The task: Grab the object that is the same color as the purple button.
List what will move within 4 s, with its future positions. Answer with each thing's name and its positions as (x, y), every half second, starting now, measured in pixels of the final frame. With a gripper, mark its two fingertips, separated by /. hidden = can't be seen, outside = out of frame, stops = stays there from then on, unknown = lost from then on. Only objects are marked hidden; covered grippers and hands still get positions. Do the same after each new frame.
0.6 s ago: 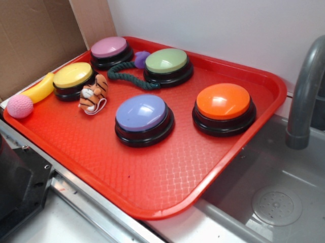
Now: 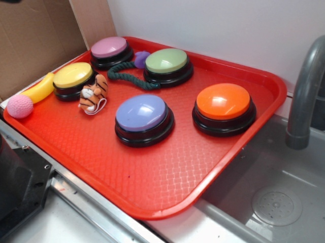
small purple toy: (143, 60) (143, 60) (143, 60) (143, 59) (143, 59) (143, 61) (143, 61) (133, 56) (106, 50)
robot's right gripper: outside (47, 16)/(90, 9) (93, 37)/(130, 27) (114, 48)/(146, 35) (122, 64)/(150, 49) (127, 68)/(153, 52) (134, 65)/(148, 56) (130, 66)/(143, 58) (104, 46)/(121, 43)

